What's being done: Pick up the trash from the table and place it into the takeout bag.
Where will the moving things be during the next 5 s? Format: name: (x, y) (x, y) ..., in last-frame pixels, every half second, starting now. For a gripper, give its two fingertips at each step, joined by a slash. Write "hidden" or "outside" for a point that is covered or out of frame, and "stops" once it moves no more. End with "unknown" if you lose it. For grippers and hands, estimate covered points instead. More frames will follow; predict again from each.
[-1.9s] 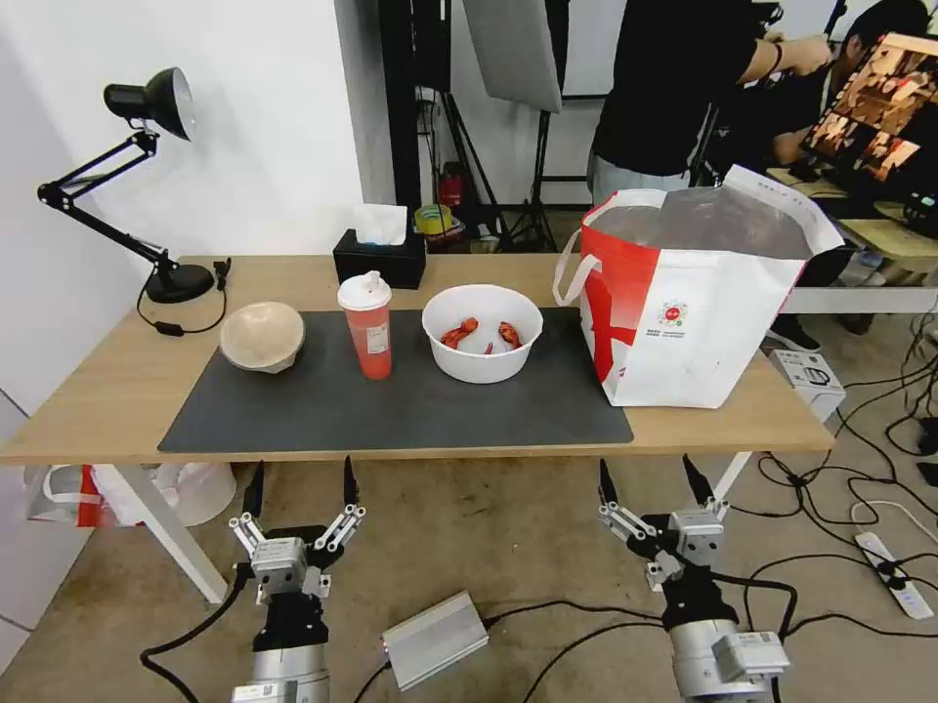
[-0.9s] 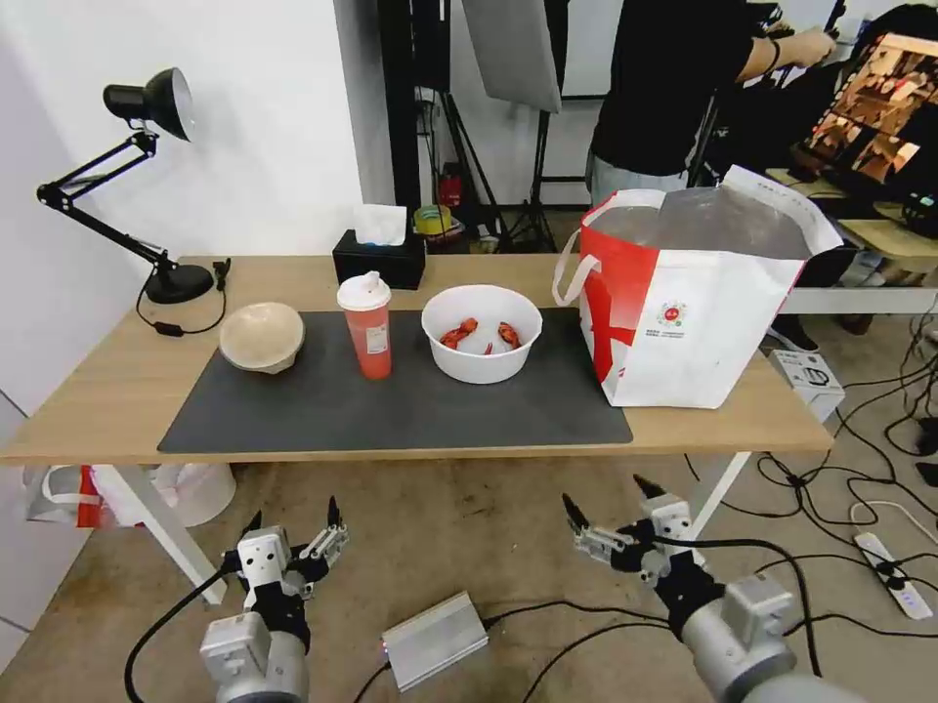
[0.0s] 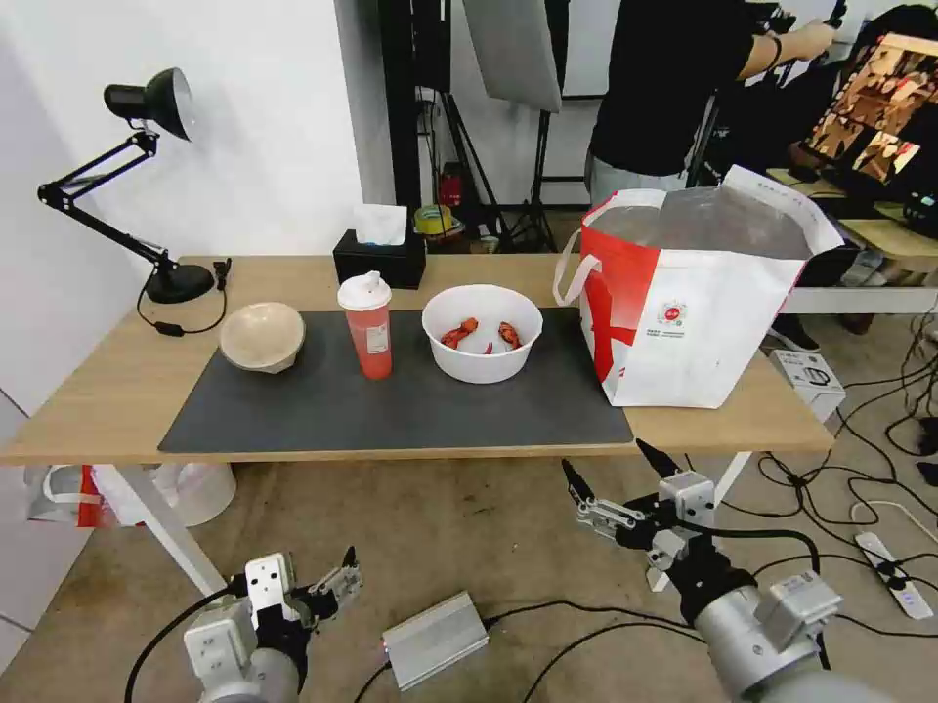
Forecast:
robot's left gripper: (281, 572)/(353, 549) (257, 509)/(332, 486) (241, 477)/(320, 455) (237, 464)/(317, 443) (237, 465)/(317, 444) (236, 463)/(316, 442) stops
robot's right gripper: (641, 443)/(567, 463) (636, 447)/(563, 467) (634, 446)/(562, 467) (632, 419)/(560, 449) (633, 401)/(562, 433) (626, 373)/(559, 412) (613, 328)/(549, 374) (597, 324)/(540, 375) (576, 317)/(526, 374) (560, 305)/(515, 365) (536, 299)/(500, 360)

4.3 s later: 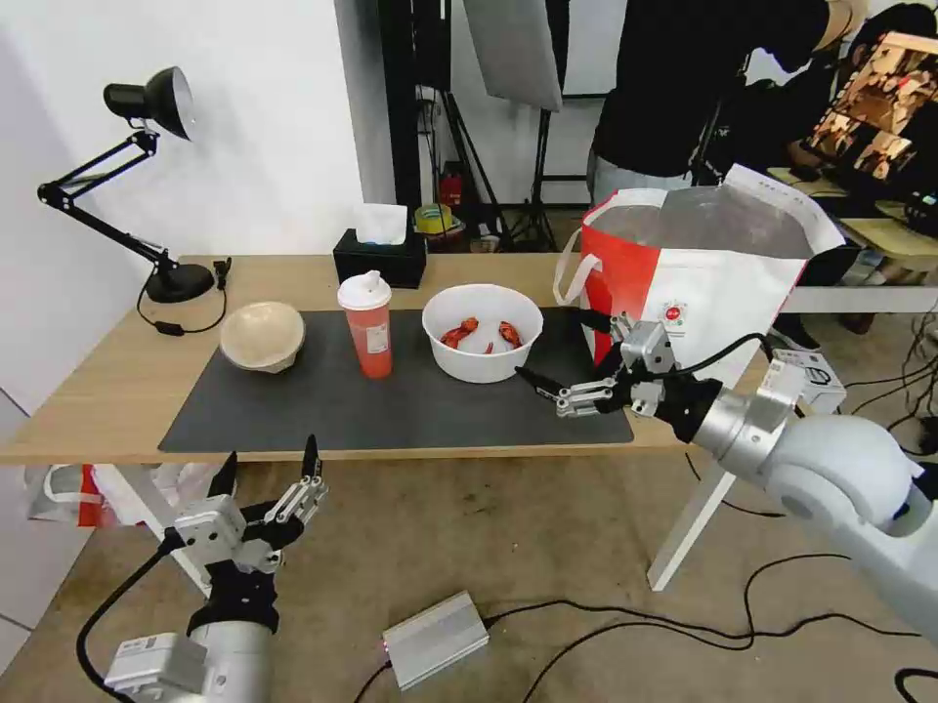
robot's right gripper: (566, 310)/(519, 369) (544, 302)/(505, 363) (521, 302)/(489, 363) (514, 313)/(491, 374) (500, 291)/(481, 351) (486, 290)/(466, 347) (496, 301)/(471, 348) (503, 310)/(476, 351) (495, 323)/(470, 364) stops

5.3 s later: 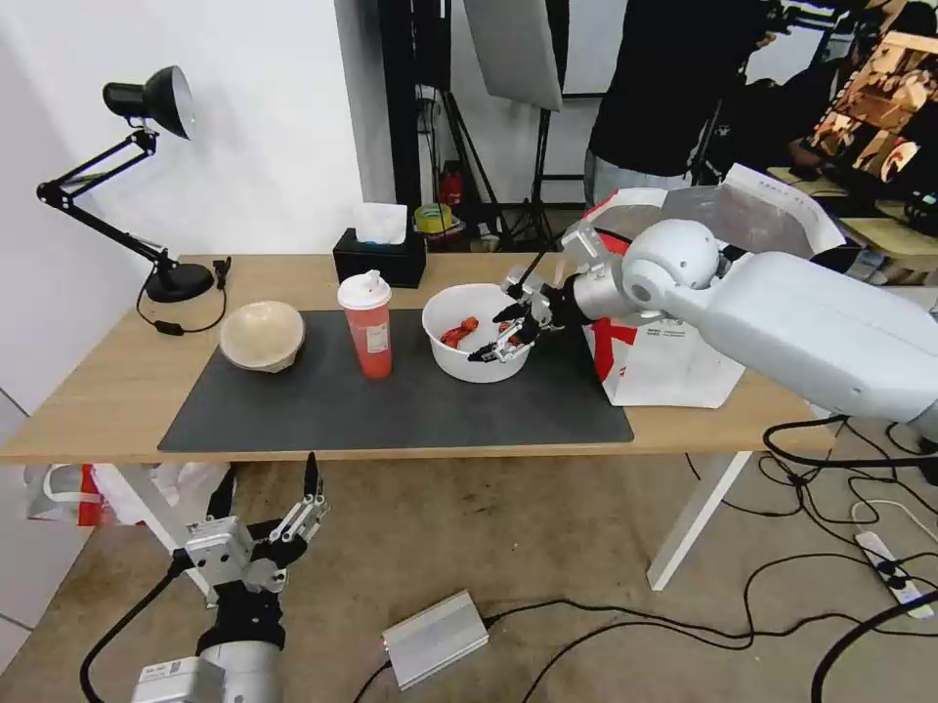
white plastic bowl with red food scraps: (481, 332) (481, 332) (481, 332) (481, 332) (481, 332) (481, 332) (483, 331) (486, 329) (489, 329) (500, 319) (500, 295)
robot's right gripper: (497, 321)/(472, 359) (500, 326)/(477, 364) (507, 338)/(487, 377) (508, 345)/(491, 385) (500, 348)/(483, 388) (492, 346)/(474, 385) (484, 353)/(468, 384) (474, 368)/(468, 378) (471, 371)/(471, 371) (468, 342)/(468, 343) (467, 320)/(467, 320)

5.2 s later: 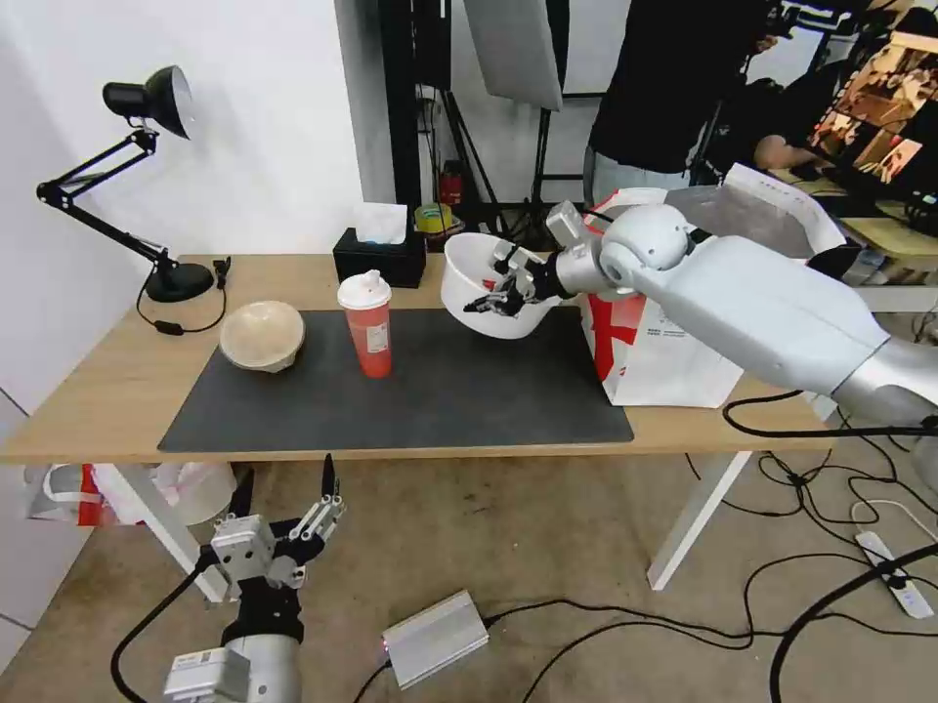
white plastic bowl with red food scraps: (500, 286) (492, 255) (483, 223) (481, 191) (514, 158) (563, 126) (625, 97) (671, 100) (694, 126) (696, 169) (693, 208)
robot's left gripper: (250, 475)/(329, 458) (253, 475)/(331, 458) (257, 475)/(334, 458) (258, 475)/(336, 458) (263, 475)/(340, 459) (267, 475)/(343, 460) (273, 475)/(348, 461) (277, 477)/(352, 464) stops
robot's right gripper: (468, 309)/(468, 309) (459, 277)/(459, 277) (435, 251)/(435, 252) (446, 216)/(446, 216) (477, 173)/(477, 173) (531, 144)/(531, 144) (583, 108)/(583, 108) (635, 104)/(635, 105) (657, 134)/(657, 134) (656, 181)/(656, 182) (659, 221)/(659, 221)

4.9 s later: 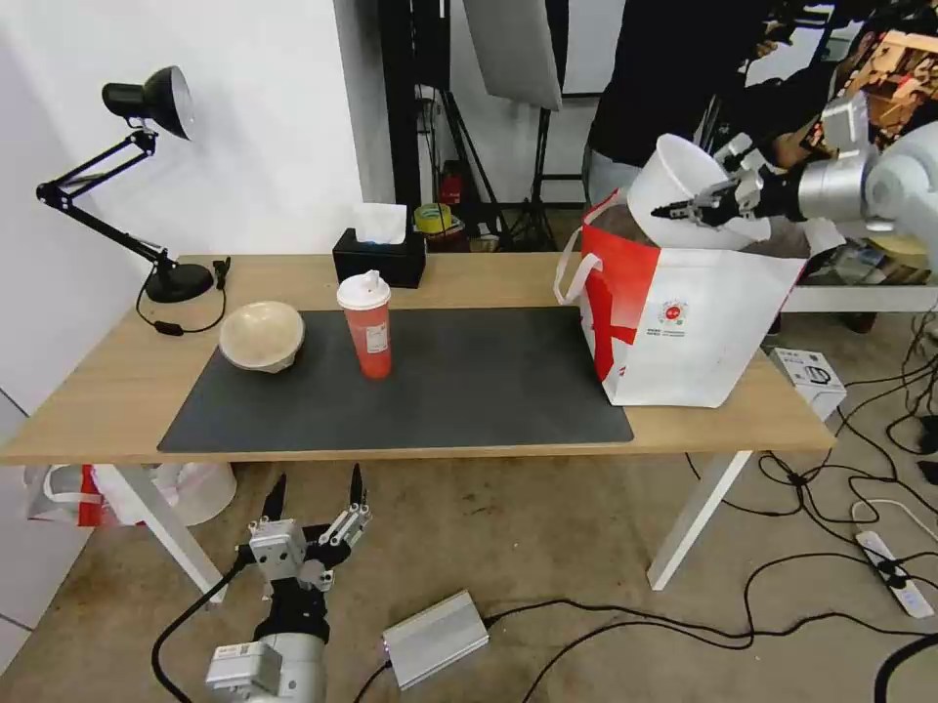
white plastic bowl with red food scraps: (693, 205) (690, 222) (686, 239) hidden hidden hidden hidden hidden hidden hidden hidden
robot's right gripper: (658, 216)/(657, 216) (658, 238)/(658, 238) (653, 235)/(650, 237) (658, 219)/(637, 237) (688, 211)/(652, 238) (703, 175)/(657, 202) (723, 156)/(660, 191) (741, 123)/(659, 149) (742, 204)/(655, 221) (725, 274)/(637, 288) (715, 327)/(629, 337)

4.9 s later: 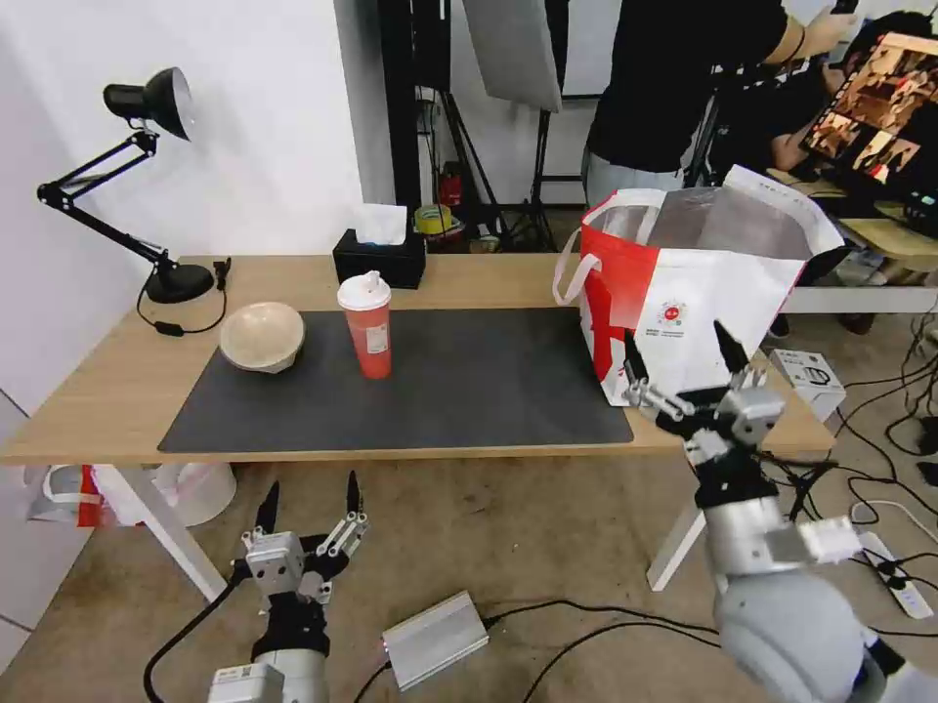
robot's left gripper: (277, 489)/(354, 475) (273, 488)/(351, 474) (271, 488)/(349, 473) (271, 489)/(348, 474) (269, 489)/(347, 474) (269, 489)/(347, 474) (269, 486)/(347, 471) (265, 486)/(343, 470) (256, 485)/(335, 469) (250, 487)/(329, 471) (245, 486)/(325, 469)
robot's right gripper: (719, 315)/(631, 326) (706, 387)/(622, 393) (701, 437)/(620, 440) (690, 464)/(610, 467) (685, 472)/(606, 475) (685, 470)/(606, 473) (648, 444)/(574, 460) (587, 426)/(521, 472) (552, 384)/(492, 431) (524, 356)/(466, 395) (470, 330)/(414, 362)

